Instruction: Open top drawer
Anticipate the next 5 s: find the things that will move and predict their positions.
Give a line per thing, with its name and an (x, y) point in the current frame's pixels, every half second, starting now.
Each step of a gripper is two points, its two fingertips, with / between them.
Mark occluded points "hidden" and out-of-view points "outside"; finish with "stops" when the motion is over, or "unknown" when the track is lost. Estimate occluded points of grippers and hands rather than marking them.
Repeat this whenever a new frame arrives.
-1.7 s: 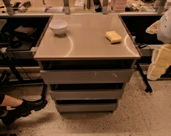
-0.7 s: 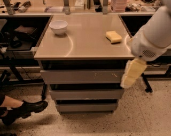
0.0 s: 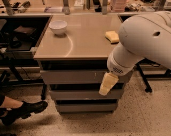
robot gripper with yellow fingers: (112, 56)/(102, 94) (109, 57)/(100, 94) (108, 57)/(99, 93) (109, 58)/(100, 94) (114, 62)/(101, 96) (118, 64)/(102, 96) (115, 59)/(100, 92) (113, 55)/(98, 88) (110, 60)/(95, 90) (106, 63)/(91, 91) (104, 63)/(90, 88)

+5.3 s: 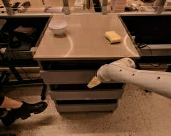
gray top drawer: (87, 73) (87, 73) (87, 74) (87, 74) (87, 76) (87, 76) (87, 77) (87, 80) (87, 83) (87, 84) (87, 86)
robot gripper with yellow fingers: (103, 65)/(89, 87) (101, 66)/(90, 85) (100, 69)/(91, 83) (98, 71)/(92, 80) (98, 73)/(93, 80) (98, 73)/(93, 80) (98, 73)/(93, 82) (97, 78)/(92, 86) (95, 84)/(91, 92) (95, 86)/(91, 93) (93, 90)/(91, 96)

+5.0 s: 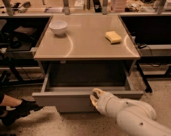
robot gripper with yellow fingers: (93, 90)/(91, 96) (91, 94)/(90, 98) (91, 95)/(90, 98) (92, 93)/(89, 101) (95, 89)/(87, 107) (98, 85)/(85, 114) (103, 82)/(87, 119) (105, 83)/(89, 118) (106, 84)/(91, 118) (104, 88)/(93, 113) (102, 91)/(94, 108)

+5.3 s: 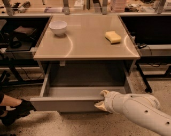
robot gripper with yellow fingers: (100, 93)/(95, 105) (100, 94)/(95, 106) (100, 94)/(95, 106) (99, 95)/(95, 106) (98, 96)/(94, 107) (98, 96)/(94, 107) (99, 97)/(94, 107) (98, 98)/(94, 108) (98, 98)/(93, 108) (97, 99)/(93, 109) (96, 100)/(92, 109)

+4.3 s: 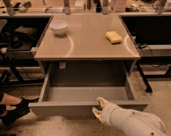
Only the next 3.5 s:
robot gripper with yellow fingers: (97, 99)/(93, 108) (97, 100)/(93, 109) (96, 100)/(92, 109) (96, 101)/(92, 110) (96, 101)/(92, 110) stops

